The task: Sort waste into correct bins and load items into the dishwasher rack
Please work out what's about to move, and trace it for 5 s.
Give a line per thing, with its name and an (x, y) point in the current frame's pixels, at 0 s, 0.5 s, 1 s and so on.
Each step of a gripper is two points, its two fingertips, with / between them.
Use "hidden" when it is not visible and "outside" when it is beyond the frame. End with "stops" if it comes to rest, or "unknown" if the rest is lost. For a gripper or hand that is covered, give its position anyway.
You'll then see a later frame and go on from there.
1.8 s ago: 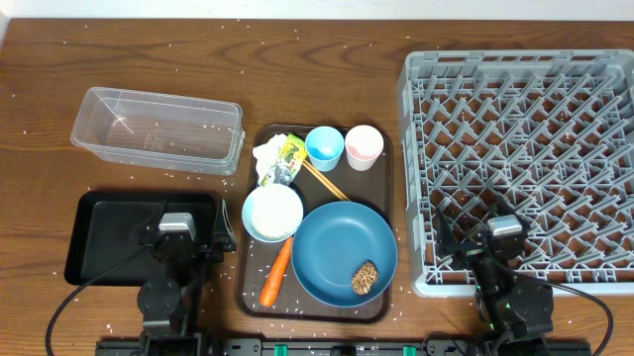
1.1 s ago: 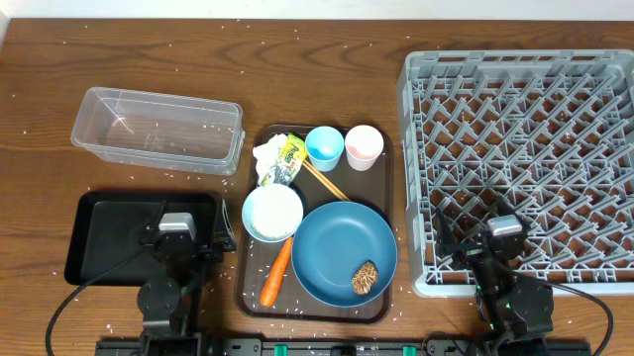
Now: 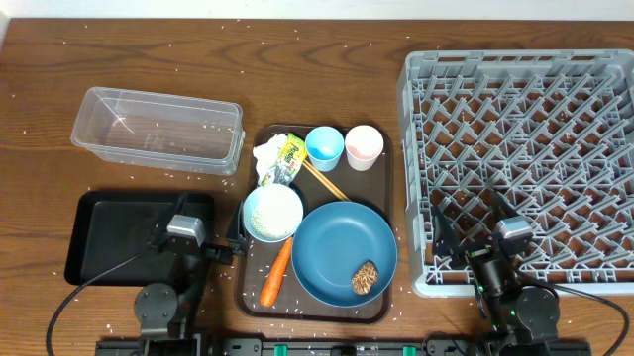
light blue cup: (324, 147) (324, 147) (324, 147) (324, 147) (323, 148) (321, 145) (334, 134) (353, 146) (355, 152) (359, 158) (397, 154)
robot's left gripper: (190, 195)/(239, 202) (189, 158)/(239, 160) (210, 137)/(254, 122) (273, 129)/(313, 125) (287, 142)/(316, 140) (303, 151)/(304, 150) (317, 130)/(318, 130) (348, 145)/(348, 145) (353, 154)/(354, 154) (354, 155)/(355, 156) (356, 158)/(356, 158)
robot's right gripper: (434, 207)/(485, 193) (444, 180)/(498, 170) (412, 158)/(458, 155) (450, 160)/(497, 177) (461, 168)/(507, 190) (461, 168)/(507, 190) (414, 152)/(444, 141) (385, 196)/(380, 148) (373, 185)/(376, 136) (371, 181)/(374, 127) (362, 193)/(358, 147)

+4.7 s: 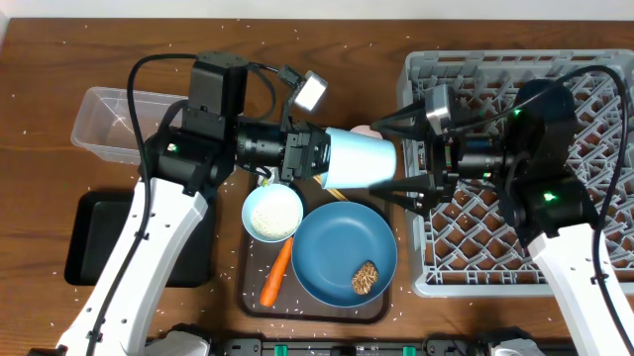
light blue cup: (360, 159) (422, 150) (484, 142) (540, 157) (588, 208) (590, 224) (586, 230) (585, 231) (585, 231) (585, 231) hidden
pink cup: (364, 147) (364, 147) (364, 147) (364, 147) (364, 147) (364, 147) (364, 147) (361, 149) (354, 151) (346, 157) (349, 167)
robot's left gripper: (356, 157)/(356, 158) (355, 158)/(358, 160) (324, 140)/(353, 146) (318, 137)/(350, 142) (317, 139)/(349, 144) (311, 140)/(346, 145) (304, 119)/(345, 124) (328, 139)/(354, 142) (340, 154)/(341, 155) (329, 147)/(330, 148) (340, 159)/(341, 160)
robot's right gripper: (371, 188)/(370, 131) (360, 187)/(357, 154) (413, 145)/(425, 130) (572, 176)/(592, 200) (599, 204)/(612, 235) (581, 197)/(597, 239) (506, 150)/(535, 174) (498, 154)/(531, 179) (498, 159)/(533, 184) (444, 159)/(471, 155) (380, 190)/(386, 151)

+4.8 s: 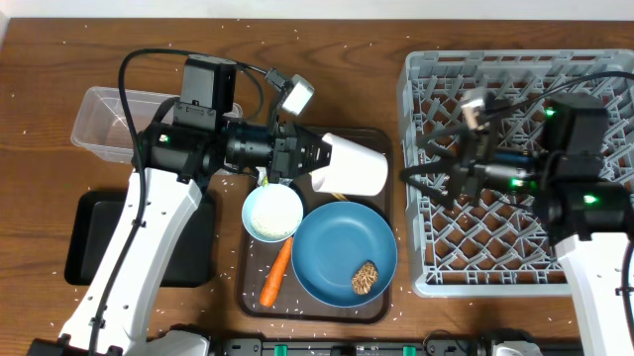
light blue cup: hidden hidden (600, 220) (600, 220) hidden (586, 232) hidden hidden hidden hidden hidden
pink cup: (349, 166) (349, 170) (348, 172) (389, 156) (501, 160) (565, 192) (548, 210) (543, 208) (542, 204) (538, 217) (532, 231)
robot's left gripper: (341, 158)/(341, 158) (343, 163)/(343, 163) (343, 164)/(343, 165) (335, 151)/(344, 161) (315, 138)/(331, 145) stops
robot's right gripper: (400, 173)/(411, 143) (357, 219)/(354, 170) (355, 204)/(353, 166) (373, 179)/(381, 154) (518, 166)/(545, 178) (553, 199)/(573, 223) (540, 206)/(561, 228) (535, 208)/(555, 229) (536, 201)/(555, 222) (534, 214)/(554, 235) (533, 208)/(567, 241)

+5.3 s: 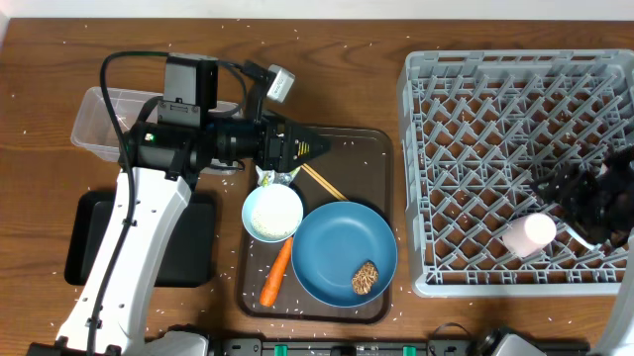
yellow and silver wrapper: (287, 164) (287, 164) (287, 163) (287, 163) (288, 162) (279, 152) (206, 97) hidden hidden (198, 144) (198, 144)
robot's left gripper: (309, 139)/(328, 144) (272, 147)/(304, 149) (255, 166)/(285, 167) (256, 168)/(275, 169) (262, 176)/(271, 176) (259, 164)/(261, 164) (185, 137)/(186, 136) (187, 136)/(200, 129) (253, 133)/(268, 132) (262, 154)/(292, 157) (271, 162)/(272, 162)
robot's right gripper: (534, 184)/(560, 211) (494, 160)/(525, 171) (488, 166)/(521, 178) (489, 167)/(523, 180) (489, 168)/(524, 181) (492, 169)/(527, 182) (492, 169)/(527, 182) (493, 168)/(529, 182) stops

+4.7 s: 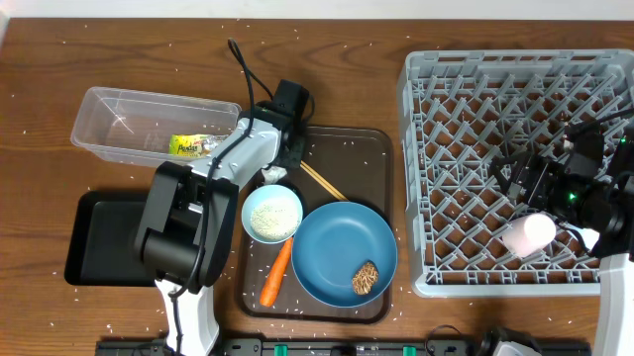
crumpled white napkin: (273, 164) (256, 151) (200, 145) (185, 146) hidden hidden (183, 146) stops
robot's left gripper: (273, 155)/(280, 156) (263, 139)/(264, 139) (186, 127)/(201, 120) (173, 143)/(206, 122) (220, 187)/(258, 181) (233, 237)/(259, 234) (250, 279)/(278, 278) (259, 286)/(286, 285) (265, 290)/(281, 289) (257, 305)/(264, 304) (222, 292)/(230, 288)

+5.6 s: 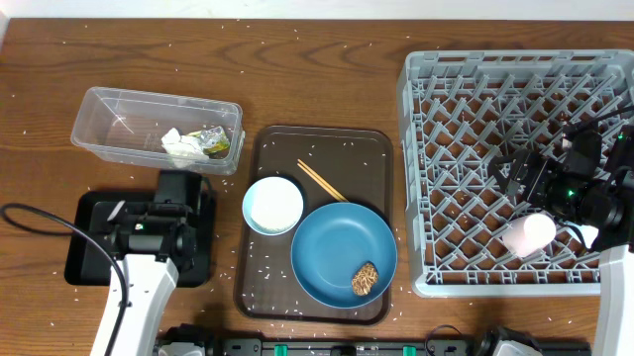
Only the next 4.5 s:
light blue bowl of rice: (272, 206) (272, 206) (272, 206) (279, 205) (285, 204) (291, 204) (282, 204) (240, 206) (167, 205) (141, 198)
dark blue plate: (344, 255) (344, 255) (344, 255) (344, 259) (344, 264) (344, 268) (343, 272) stops
brown mushroom: (365, 279) (365, 279) (365, 279) (365, 282) (365, 286) (366, 290) stops
robot's left gripper: (162, 255)/(165, 247) (164, 275)/(179, 238) (211, 195)/(242, 175) (238, 207)/(262, 203) (252, 212)/(264, 210) (261, 209)/(271, 208) (264, 217)/(265, 217) (210, 206)/(212, 206) (121, 215)/(122, 215) (110, 211)/(112, 211)

